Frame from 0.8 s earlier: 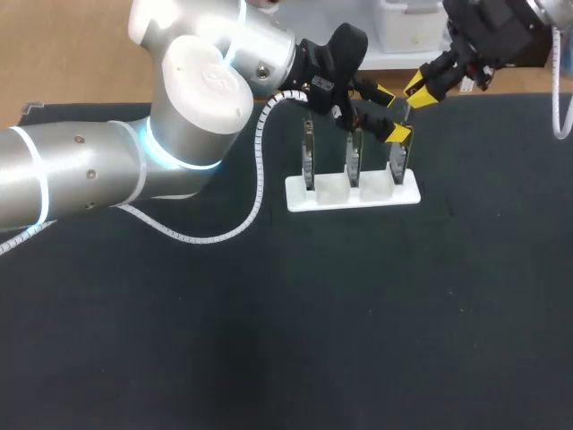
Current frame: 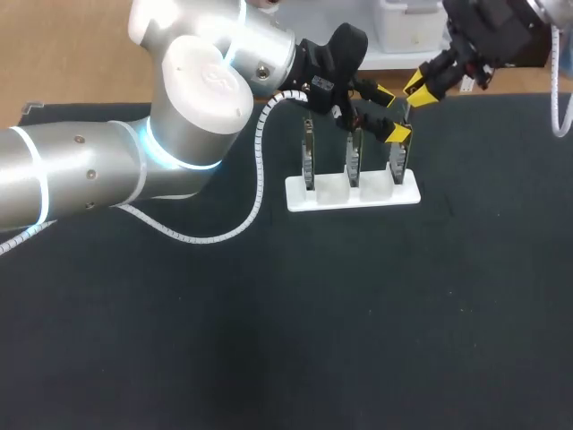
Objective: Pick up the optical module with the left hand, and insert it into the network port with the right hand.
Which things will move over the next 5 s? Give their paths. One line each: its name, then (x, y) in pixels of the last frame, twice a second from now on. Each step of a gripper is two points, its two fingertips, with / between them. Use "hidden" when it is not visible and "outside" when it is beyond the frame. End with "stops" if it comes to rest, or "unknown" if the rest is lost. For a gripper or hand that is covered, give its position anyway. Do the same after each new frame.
robot's right gripper: (410, 100)/(408, 95) (409, 100)/(407, 94) (409, 101)/(407, 96) (408, 105)/(406, 99) (406, 109)/(404, 103) (407, 111)/(405, 105) (406, 115)/(404, 109) (412, 118)/(403, 88) (435, 115)/(426, 78) (447, 116)/(440, 85) (442, 100)/(441, 95)

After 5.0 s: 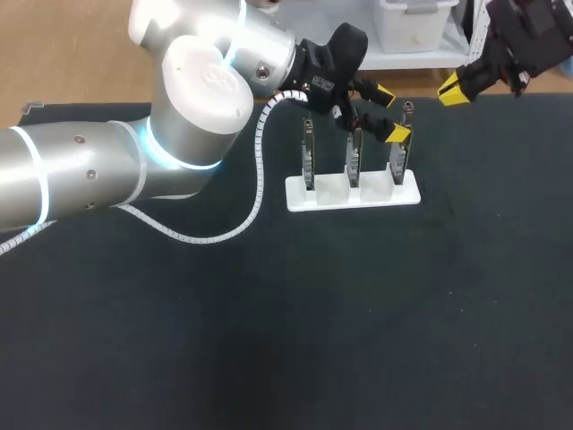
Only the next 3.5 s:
robot's right gripper: (442, 100)/(441, 95) (429, 92)/(429, 92) (409, 94)/(409, 93) (407, 96)/(406, 95) (406, 103)/(406, 102) (404, 112)/(404, 111) stops

